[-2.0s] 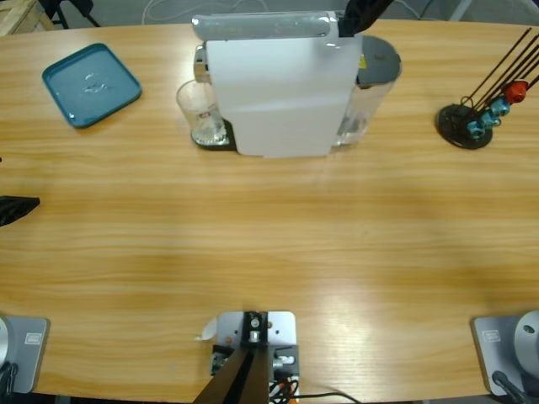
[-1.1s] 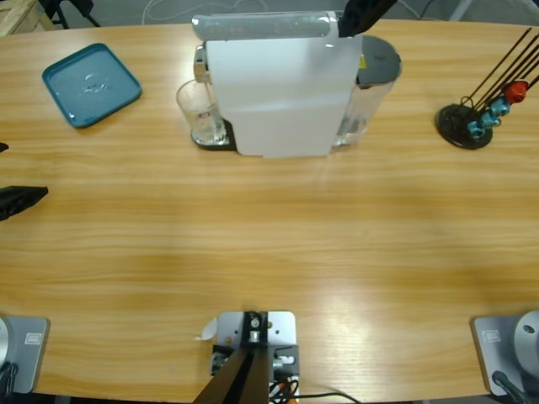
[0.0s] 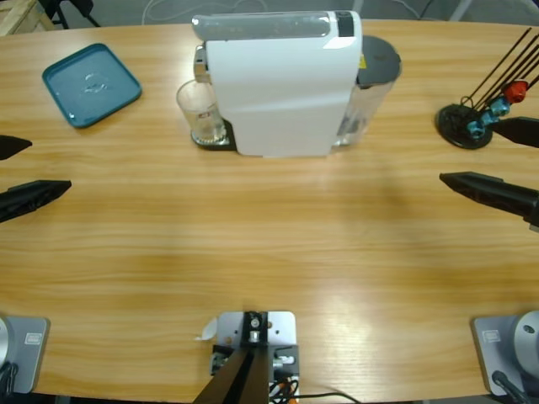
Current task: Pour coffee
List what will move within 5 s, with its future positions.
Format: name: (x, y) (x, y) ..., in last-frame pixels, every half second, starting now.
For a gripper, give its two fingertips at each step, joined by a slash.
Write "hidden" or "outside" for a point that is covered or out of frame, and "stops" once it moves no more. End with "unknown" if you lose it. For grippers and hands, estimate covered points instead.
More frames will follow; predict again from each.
robot's left gripper: outside/(30, 185) outside/(31, 189) outside/(29, 187) outside/(13, 184) outside/(6, 184) outside/(4, 186) outside/(5, 186) outside/(4, 184) outside/(4, 183) outside/(15, 127) (88, 93)/(111, 119)
robot's right gripper: (470, 181)/(512, 133) (462, 195)/(500, 145) (461, 195)/(500, 145) (461, 195)/(500, 145) (461, 195)/(500, 145) (462, 195)/(499, 146) (462, 195)/(499, 146) (462, 195)/(499, 146) (462, 195)/(499, 146) (460, 195)/(497, 149) (458, 193)/(495, 147)

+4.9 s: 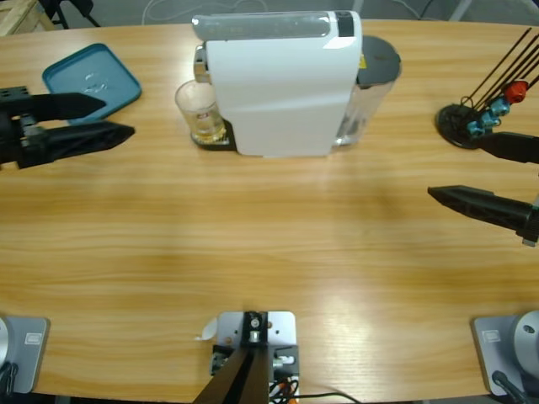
clear glass cup: (201, 113) (201, 113) (201, 113) (201, 113) (201, 113) (201, 113) (199, 113) (133, 95) (69, 81) (63, 85) (70, 90)
robot's left gripper: (77, 97)/(98, 126) (115, 100)/(143, 120) (139, 101)/(169, 122) (156, 92)/(188, 111) (169, 91)/(201, 110) (175, 90)/(206, 108) (187, 93)/(205, 104) (123, 96)/(146, 106) (20, 65)/(45, 62) (37, 83)/(74, 79) (36, 82)/(76, 77)

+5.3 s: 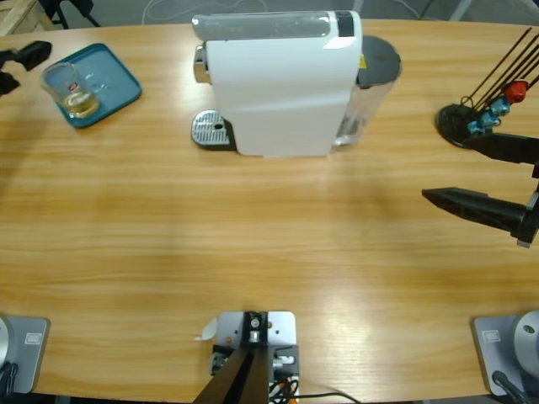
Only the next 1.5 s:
robot's left gripper: outside/(36, 46) outside/(33, 68) (45, 176)/(65, 224) (82, 183)/(109, 228)
robot's right gripper: (453, 196)/(489, 148) (449, 195)/(483, 149) (437, 204)/(468, 160) (418, 214)/(448, 171)

